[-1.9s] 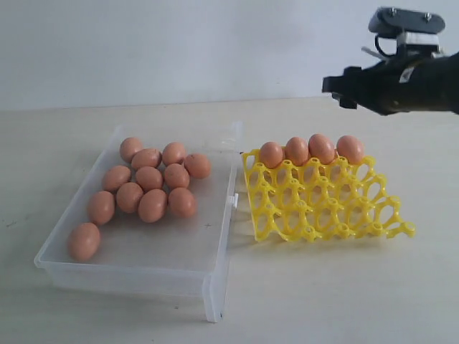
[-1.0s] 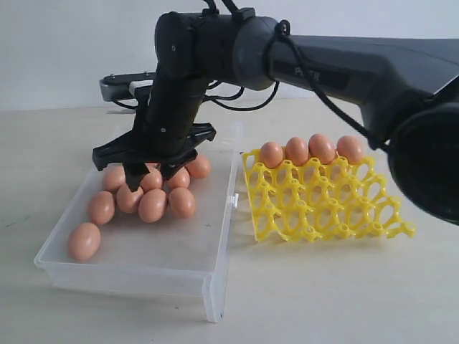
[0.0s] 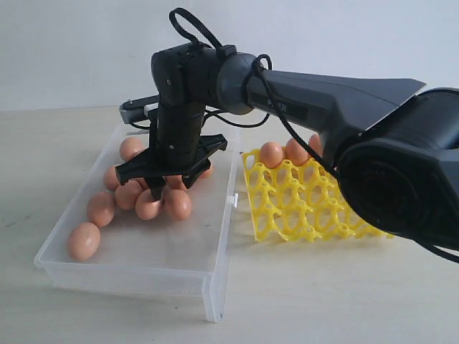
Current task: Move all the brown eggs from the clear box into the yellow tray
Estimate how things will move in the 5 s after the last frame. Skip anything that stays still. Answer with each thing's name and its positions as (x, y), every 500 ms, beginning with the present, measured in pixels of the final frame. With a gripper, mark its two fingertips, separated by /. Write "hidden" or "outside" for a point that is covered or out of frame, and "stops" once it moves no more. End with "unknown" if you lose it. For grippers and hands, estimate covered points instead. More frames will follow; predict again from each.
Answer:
brown egg: (177, 204) (179, 198) (157, 134) (126, 33) (195, 90) (293, 131) (288, 149) (280, 165) (280, 168) (280, 171) (280, 173)
robot's right gripper: (157, 197)/(188, 185) (162, 209)/(188, 198) (136, 134)/(164, 120) (75, 16)/outside (135, 80)/(172, 64) (276, 109)/(307, 105) (263, 134)/(290, 130) (257, 150)/(283, 146) (253, 154)/(277, 149) (256, 158)/(281, 152) (259, 160)/(287, 153)

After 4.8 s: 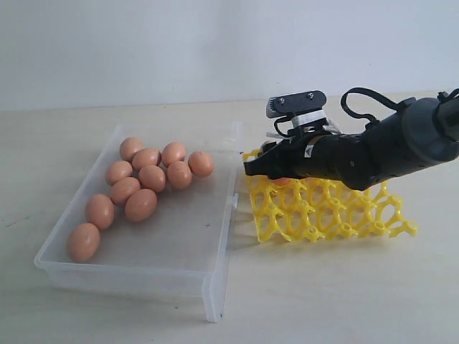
brown egg: (141, 205) (141, 205) (140, 206) (132, 214) (133, 216) (136, 216) (136, 213) (137, 213) (139, 212) (139, 211) (140, 206)
robot's right gripper: (260, 160)/(285, 154) (249, 119)/(279, 113) (131, 169)/(162, 166) (122, 191)/(151, 195) (121, 201)/(157, 205) (114, 193)/(152, 194) (120, 196)/(158, 195) (123, 212)/(161, 211) (122, 213)/(160, 212) (121, 209)/(157, 209) (122, 208)/(156, 208)

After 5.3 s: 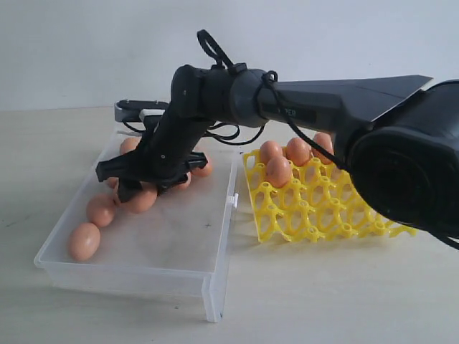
brown egg: (141, 198) hidden hidden (326, 148) (317, 160) (308, 163) (308, 166) (308, 166) (306, 170) stops
robot's right gripper: (123, 197)/(156, 192) (115, 141)/(149, 122) (262, 114)/(297, 100) (306, 140)/(339, 131) (296, 145)/(327, 136) (292, 157)/(322, 149) (292, 162)/(322, 153) (292, 161)/(322, 151) (291, 156)/(323, 146) (203, 125)/(229, 116) (96, 197)/(127, 194)

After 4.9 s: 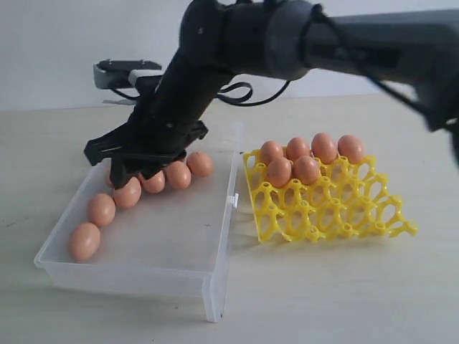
brown egg: (84, 242) (84, 242) (84, 242) (83, 242) (81, 241) (89, 207) (97, 151) hidden hidden hidden (337, 158)
robot's right gripper: (112, 182)/(142, 174) (66, 221)/(110, 224) (68, 229)/(111, 232) (70, 228)/(104, 231) (63, 239)/(96, 239) (73, 208)/(106, 201) (66, 125)/(100, 109) (175, 127)/(208, 112) (336, 125)/(369, 120) (334, 150)/(364, 146) (326, 152)/(354, 148)

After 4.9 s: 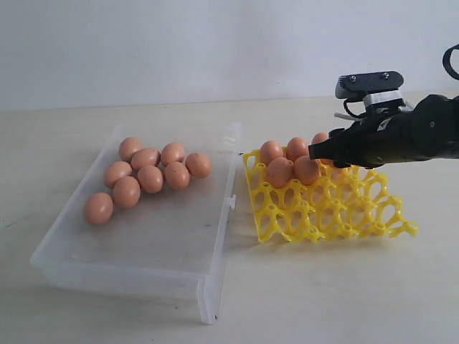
brown egg: (337, 158) (337, 158) (334, 168) (334, 168) (334, 168) (334, 168) (334, 168) (334, 168) hidden (334, 168) (334, 168)
brown egg: (176, 176) (176, 176) (176, 176) (176, 176) (176, 176) (176, 176) (179, 176) (180, 176) (180, 176) (160, 148) (209, 116)
brown egg: (198, 166) (198, 166) (198, 166) (198, 166) (198, 166) (198, 166) (200, 165) (205, 163) (206, 163) (203, 166) (193, 174)
robot's right gripper: (326, 151)/(355, 147) (326, 150)/(354, 146) (322, 150)/(359, 146) (273, 126)/(294, 123) (169, 165)/(193, 155) (147, 160)/(173, 149) (156, 171)/(184, 159) (161, 173)/(189, 162) (166, 185)/(191, 175) (148, 153)/(173, 144) (140, 146)/(171, 134)

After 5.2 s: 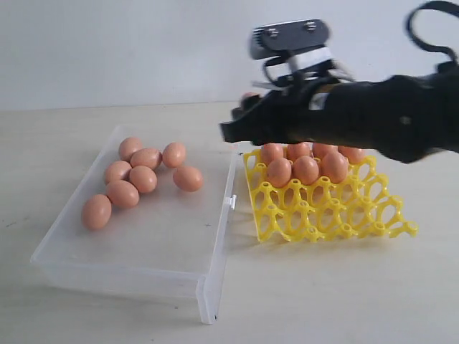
brown egg: (251, 106) (386, 152) (372, 153) (370, 153) (368, 153) (366, 153) (365, 162) (364, 168) (364, 168) (364, 168) hidden
brown egg: (188, 178) (143, 207) (146, 209) (148, 208) (146, 208) stops
robot's right gripper: (242, 117)/(273, 108) (367, 146)/(399, 146) (354, 148)/(384, 148) (354, 146)/(383, 145) (353, 146)/(382, 146) (351, 142)/(380, 142) (351, 142)/(380, 142) (348, 142)/(383, 142) (305, 145)/(330, 143) (140, 143)/(165, 138) (91, 183)/(126, 172)

